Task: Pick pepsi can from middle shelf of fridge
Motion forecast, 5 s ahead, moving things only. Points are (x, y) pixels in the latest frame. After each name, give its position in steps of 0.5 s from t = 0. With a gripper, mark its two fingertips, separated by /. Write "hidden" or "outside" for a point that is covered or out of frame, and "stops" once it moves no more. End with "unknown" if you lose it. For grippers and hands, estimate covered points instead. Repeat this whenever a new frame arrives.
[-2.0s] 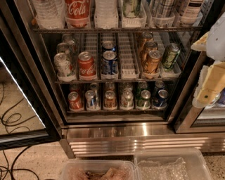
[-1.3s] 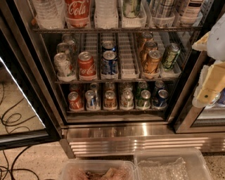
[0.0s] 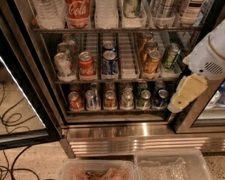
robot gripper: (171, 109)/(183, 61) (151, 114)/(179, 72) (145, 111)/(175, 73) (137, 109)/(169, 75) (124, 103)/(158, 76) (121, 104)/(154, 78) (118, 104)/(150, 80) (113, 105)/(147, 84) (114, 107)/(148, 87) (116, 110)/(153, 96) (118, 111)/(158, 101)

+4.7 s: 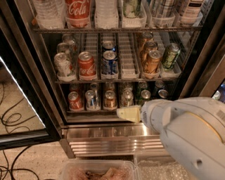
robot gripper: (118, 112)/(157, 102) (119, 110)/(159, 101) (116, 101)/(155, 93) (111, 89)/(148, 82) (109, 85)/(146, 79) (109, 84)/(146, 78) (105, 90)/(148, 79) (98, 96)/(147, 77) (91, 95)/(136, 71) (94, 94)/(139, 70) (93, 93)/(139, 70)

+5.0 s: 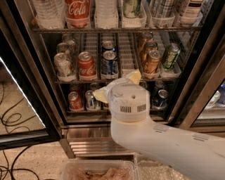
robot gripper: (93, 93)/(139, 70) (93, 91)/(133, 78) (93, 89)/(134, 79) (93, 87)/(136, 76) (91, 85)/(136, 71) (90, 85)/(134, 70) (89, 82)/(133, 66) (89, 80)/(131, 64) (92, 78)/(127, 64) (93, 76)/(123, 62) (93, 73)/(122, 59)

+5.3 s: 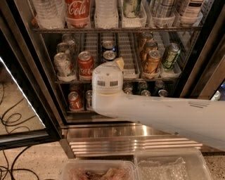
blue pepsi can: (110, 64) (110, 64) (110, 64) (109, 64) (108, 64) (108, 64) (105, 64) (105, 64) (105, 63) (105, 61) (103, 60)
robot gripper: (93, 71)/(122, 58) (93, 70)/(122, 57) (92, 68)/(121, 55) (92, 67)/(121, 54) (94, 66)/(118, 54) (95, 66)/(118, 54) (93, 62)/(114, 54) (92, 62)/(113, 54) (92, 62)/(114, 53) (93, 61)/(114, 51) (91, 61)/(114, 50)

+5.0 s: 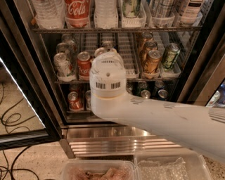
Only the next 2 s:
blue pepsi can: (103, 60) (106, 65) (109, 69) (111, 73) (120, 84)
robot gripper: (91, 61)/(114, 50) (94, 65)/(118, 55) (97, 69)/(121, 61) (99, 73)/(124, 65) (106, 83)/(134, 74)

